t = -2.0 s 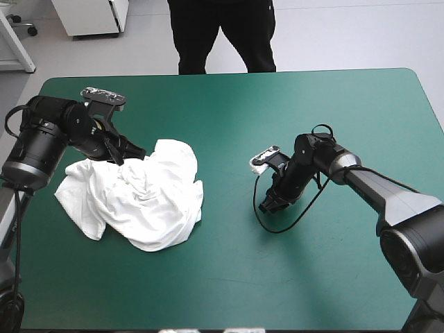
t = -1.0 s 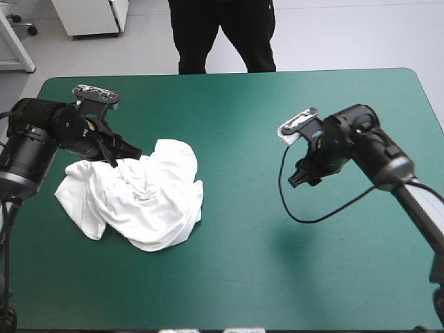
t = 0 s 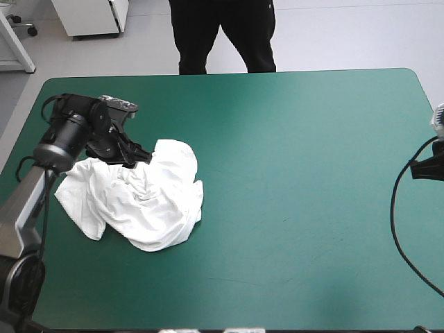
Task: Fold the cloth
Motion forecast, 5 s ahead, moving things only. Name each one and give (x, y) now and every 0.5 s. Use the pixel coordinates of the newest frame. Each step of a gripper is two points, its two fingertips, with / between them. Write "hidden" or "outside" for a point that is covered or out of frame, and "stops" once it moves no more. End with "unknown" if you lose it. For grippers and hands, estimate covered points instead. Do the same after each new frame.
white T-shirt: (135, 196) (135, 196) (142, 196) (180, 197) (217, 197) (226, 197) stops
left gripper: (110, 162)/(135, 167) (128, 174)/(141, 177) (153, 184)/(156, 186) (205, 186)/(208, 187) (257, 187)/(260, 188) (252, 176)/(267, 180) (206, 155)/(224, 142) (121, 182)/(155, 188) (135, 191)/(159, 194) (150, 191)/(153, 192) (150, 191)/(153, 192)
right gripper: (433, 144)/(443, 168) (434, 144)/(443, 167) (435, 144)/(443, 167) (434, 144)/(443, 167) (433, 144)/(443, 168) (429, 145)/(442, 169) (419, 148)/(437, 172) (409, 146)/(429, 172) (397, 145)/(418, 170) (334, 141)/(347, 165) (320, 162)/(337, 173)

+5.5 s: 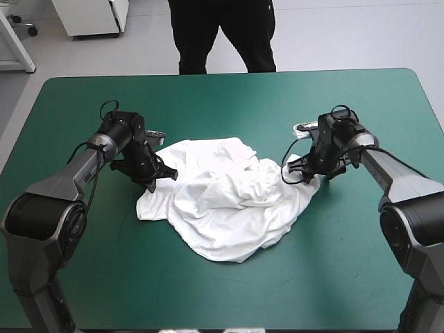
white T-shirt: (226, 197) (227, 175) (228, 154) (230, 147) (234, 165) (238, 183) (238, 197) (238, 201) stops
left gripper: (150, 191)/(153, 192) (133, 157)/(136, 158) (116, 123)/(120, 125) (111, 102)/(115, 103) (125, 101)/(128, 102) (139, 100)/(142, 101) (152, 121)/(156, 122) (146, 133)/(155, 124) (128, 155)/(144, 143) (122, 186)/(151, 192) (130, 193)/(159, 197)
right gripper: (307, 182)/(328, 180) (324, 139)/(338, 139) (341, 96)/(349, 98) (348, 69)/(351, 72) (337, 70)/(340, 72) (326, 70)/(330, 72) (306, 95)/(311, 96) (309, 100)/(317, 112) (318, 141)/(330, 164) (331, 195)/(347, 220) (337, 213)/(352, 238)

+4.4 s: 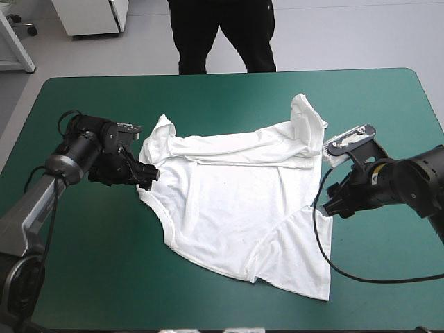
white T-shirt: (238, 201) (238, 201) (238, 201) (238, 201) (238, 201) (238, 201) (238, 200) (216, 144) (229, 112) (213, 136) (235, 175)
left gripper: (120, 184)/(148, 190) (128, 193)/(160, 198) (137, 193)/(156, 196) (145, 192)/(151, 193) (147, 191)/(151, 193) (147, 191)/(151, 193) (149, 191)/(152, 193) (115, 92)/(120, 94) outside outside (121, 24)/(126, 26)
right gripper: (328, 191)/(343, 216) (341, 206)/(358, 231) (321, 234)/(333, 259) (299, 261)/(308, 287) (294, 267)/(300, 304) (291, 280)/(294, 288) (286, 276)/(288, 279) (326, 139)/(329, 142) outside outside (390, 52)/(394, 56)

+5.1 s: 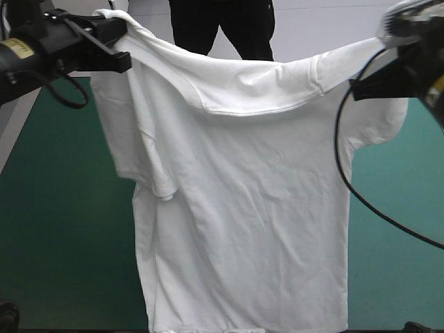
white T-shirt: (239, 180) (242, 187) (241, 193) (239, 196) stops
left gripper: (121, 24)/(126, 26) (162, 51)/(166, 53) (176, 61)/(180, 62) (172, 60)/(176, 61) (181, 88)/(193, 83) (143, 112)/(156, 94) (130, 178)/(145, 161) (134, 262)/(159, 269) (141, 279)/(159, 283) (154, 286)/(161, 288) (158, 286)/(162, 287)
right gripper: (390, 52)/(394, 56) (321, 72)/(324, 75) (319, 75)/(323, 78) (320, 95)/(324, 96) (313, 83)/(320, 99) (306, 79)/(315, 100) (295, 120)/(308, 142) (322, 168)/(337, 193) (327, 203)/(344, 226) (328, 266)/(348, 286) (327, 283)/(338, 294)

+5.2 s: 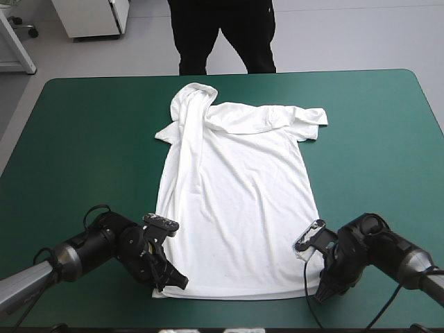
white T-shirt: (238, 198) (236, 185) (233, 166) (224, 127) (212, 112) (213, 128) (229, 98) (224, 42) (230, 73) (236, 126) (237, 171)
left gripper: (158, 286)/(162, 287) (174, 259)/(178, 260) (177, 215)/(181, 216) (120, 90)/(125, 95) (83, 10)/(88, 15) outside outside outside outside (150, 149)/(154, 151) (149, 232)/(152, 234)
right gripper: (326, 283)/(332, 289) (309, 247)/(313, 251) (303, 198)/(306, 201) (351, 95)/(355, 99) (383, 28)/(386, 32) outside outside outside outside (340, 147)/(344, 150) (349, 223)/(352, 226)

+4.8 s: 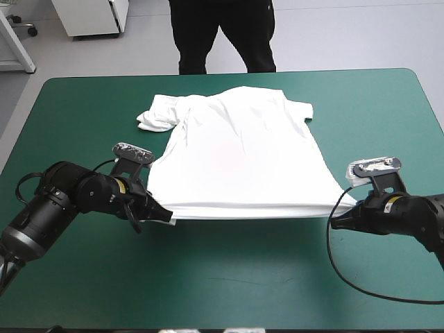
white T-shirt: (239, 158) (235, 187) (231, 198) (220, 197) stops
left gripper: (154, 208)/(157, 210) (142, 262)/(146, 265) (136, 279)/(139, 281) (124, 276)/(136, 261) (128, 227)/(144, 220) (132, 179)/(152, 178) (133, 152)/(163, 156) (145, 157)/(169, 161) (159, 159)/(169, 163) (162, 160)/(168, 163) (164, 161)/(168, 162)
right gripper: (354, 205)/(358, 208) (342, 247)/(345, 250) (338, 269)/(342, 273) (341, 262)/(354, 289) (332, 218)/(343, 244) (323, 175)/(331, 199) (315, 154)/(322, 177) (313, 154)/(320, 177) (304, 158)/(314, 176) (290, 167)/(306, 173) (280, 173)/(300, 171)

